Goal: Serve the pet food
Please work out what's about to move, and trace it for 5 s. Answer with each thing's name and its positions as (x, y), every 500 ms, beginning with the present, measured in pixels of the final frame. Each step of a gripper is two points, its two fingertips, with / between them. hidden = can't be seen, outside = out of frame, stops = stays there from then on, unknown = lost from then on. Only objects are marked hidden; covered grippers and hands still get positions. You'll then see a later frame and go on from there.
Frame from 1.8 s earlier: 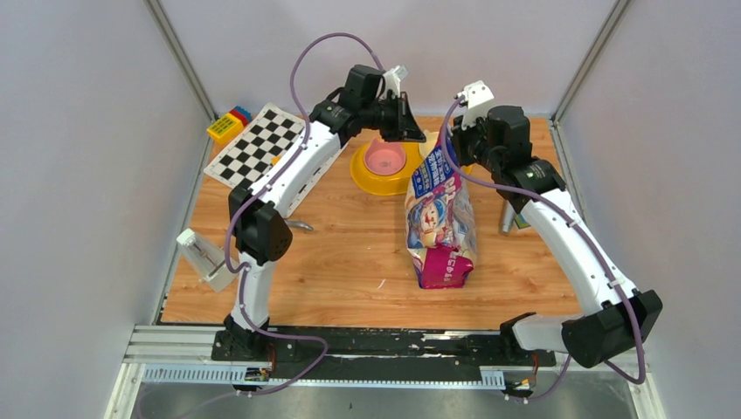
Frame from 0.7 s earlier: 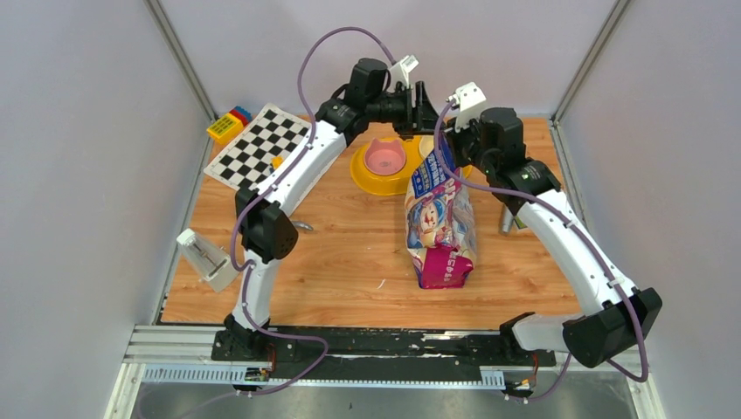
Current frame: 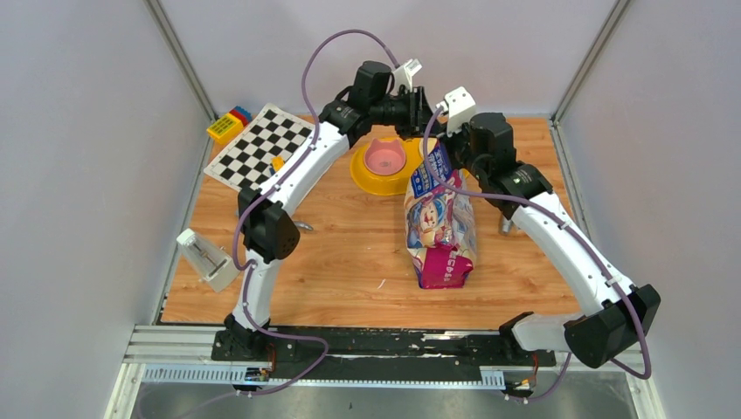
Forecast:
robot's left gripper: (439, 134)/(445, 133) (437, 135)/(442, 134) (434, 135)/(442, 134) (427, 139)/(438, 136) (425, 140)/(436, 138) (426, 140)/(439, 137) (432, 138)/(438, 137) stops

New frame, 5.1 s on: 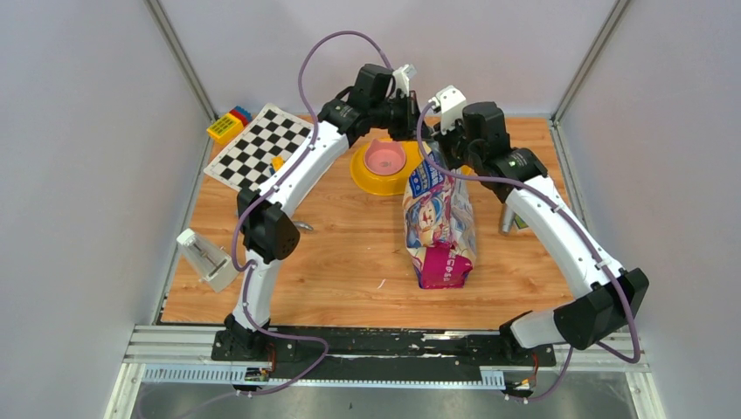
robot's left gripper: (433, 138)/(433, 138) (433, 138)/(433, 138) (433, 141)/(433, 141) (432, 145)/(432, 145) (430, 152)/(430, 152) (430, 155)/(430, 155) (430, 155)/(430, 155) (430, 156)/(430, 156) (437, 159)/(437, 159) (424, 143)/(433, 142) (423, 142)/(435, 140)

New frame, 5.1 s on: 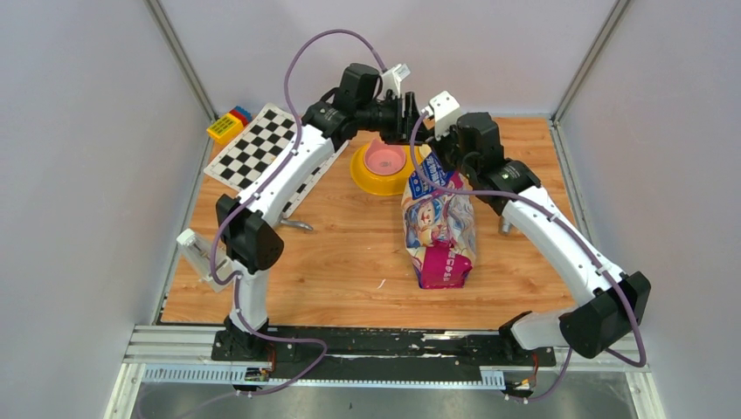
robot's left gripper: (424, 143)/(435, 142) (424, 148)/(435, 146) (425, 147)/(435, 145) (425, 142)/(435, 141) (424, 143)/(434, 141) (423, 148)/(433, 147) (429, 152)/(433, 151) (433, 149)/(433, 149) (433, 154)/(433, 154) stops

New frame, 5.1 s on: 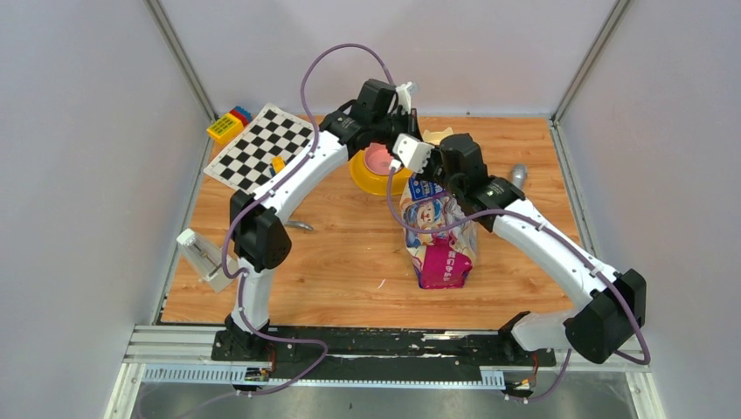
robot's right gripper: (435, 155)/(436, 154) (438, 155)/(439, 154) (437, 155)/(438, 154) (434, 163)/(435, 162) (434, 162)/(434, 161) (436, 161)/(436, 160) (438, 162)/(438, 161) (441, 162)/(449, 152) (453, 165)/(461, 157) (446, 164)/(447, 163) (441, 164)/(442, 163)

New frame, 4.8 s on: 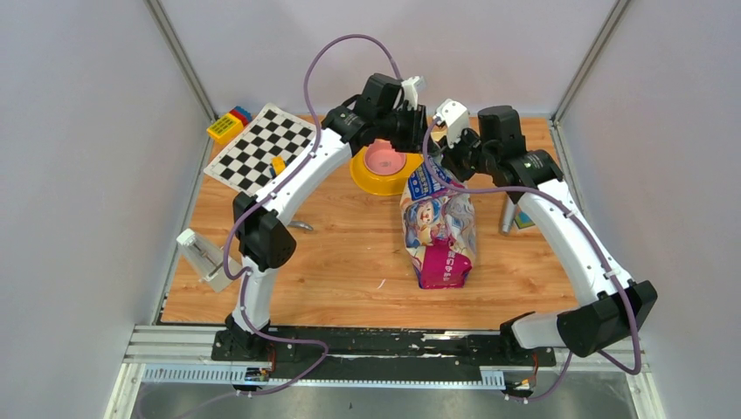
robot's left gripper: (434, 152)/(438, 153) (439, 154)/(439, 154) (440, 156)/(440, 156) (436, 161)/(436, 161) (431, 167)/(431, 167) (425, 160)/(425, 160) (414, 148)/(414, 148) (400, 143)/(400, 143) (396, 141)/(396, 141) (396, 123)/(396, 123) (367, 109)/(379, 110)
robot's right gripper: (442, 163)/(443, 163) (442, 164)/(442, 164) (451, 160)/(452, 160) (450, 160)/(451, 159) (454, 157)/(454, 156) (456, 145)/(457, 144) (450, 134)/(451, 133) (441, 134)/(442, 133) (444, 144)/(464, 126) (444, 144)/(466, 125) (443, 168)/(455, 156)

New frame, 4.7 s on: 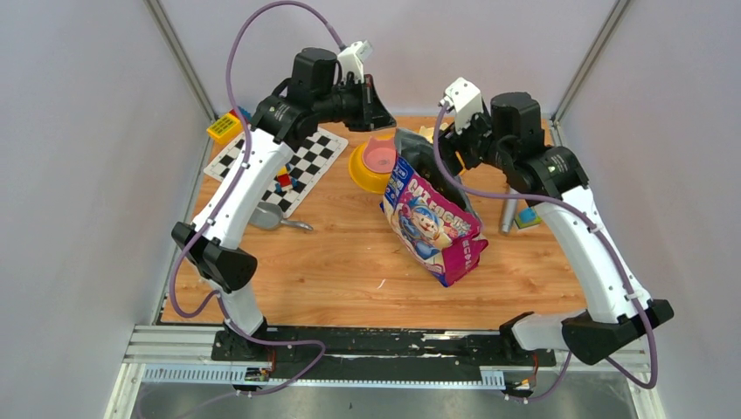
colorful pet food bag: (434, 208) (440, 206) (447, 204) (473, 188) (481, 180) (484, 176) stops
yellow double pet bowl: (404, 159) (404, 159) (404, 159) (404, 159) (404, 159) (404, 159) (403, 159) (395, 163) (376, 183) (366, 198) (365, 199)
robot's left gripper: (395, 122)/(395, 122) (344, 100)/(358, 101) (326, 111)/(339, 110) (331, 113)/(345, 114) (327, 121)/(347, 124) (347, 136)/(367, 143) (346, 146)/(365, 155) (347, 166)/(365, 175) (331, 193)/(349, 203) (316, 206)/(338, 219) (299, 140)/(330, 157)
robot's right gripper: (441, 152)/(463, 132) (452, 162)/(453, 161) (475, 144)/(476, 143) (496, 119)/(497, 118) (501, 108)/(506, 104) (523, 89)/(536, 83) (524, 99)/(546, 92) (551, 106)/(582, 100) (534, 119)/(563, 112) (525, 131)/(554, 123) (443, 173)/(464, 147)

